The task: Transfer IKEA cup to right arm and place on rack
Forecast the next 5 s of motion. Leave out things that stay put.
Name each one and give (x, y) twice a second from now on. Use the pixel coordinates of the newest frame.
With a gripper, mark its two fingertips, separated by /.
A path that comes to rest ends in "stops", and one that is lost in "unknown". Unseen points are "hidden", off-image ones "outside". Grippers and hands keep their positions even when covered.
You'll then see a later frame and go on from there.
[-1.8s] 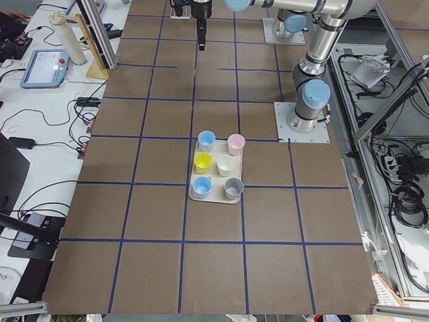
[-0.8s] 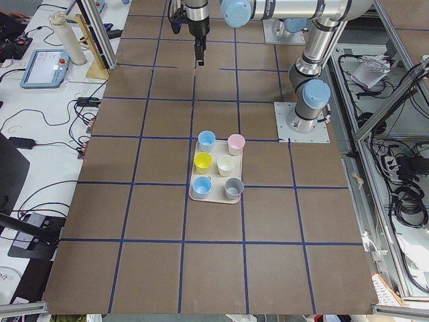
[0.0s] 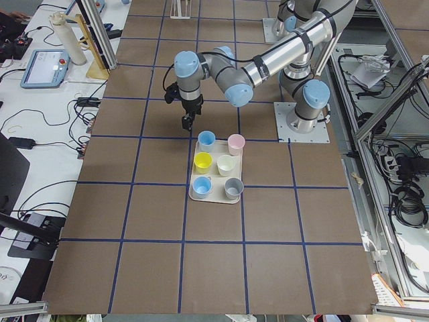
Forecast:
light blue cup: (206, 141) (206, 141) (206, 141) (206, 141) (206, 138) (205, 134) (206, 113) (207, 73) (208, 34) hidden hidden
robot's left gripper: (191, 129)/(199, 113) (194, 147)/(201, 131) (195, 149)/(205, 134) (195, 152)/(205, 138) (200, 150)/(205, 142) (204, 144)/(204, 144) (199, 128)/(199, 127) (202, 85)/(202, 84) (210, 41)/(210, 40) (211, 11)/(211, 11) outside

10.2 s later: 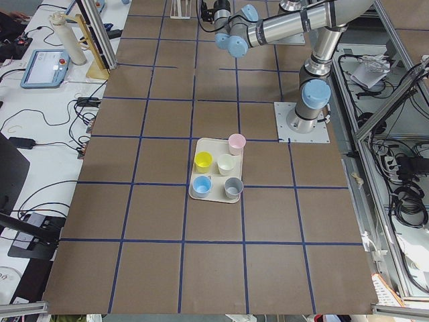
robot's left gripper: outside outside (214, 8)/outside (216, 40)/(216, 21) (211, 70)/(212, 52) (201, 74)/(203, 59) (202, 48)/(203, 34) (205, 40)/(204, 26) (205, 41)/(204, 27) (202, 45)/(205, 31) (202, 50)/(204, 35)

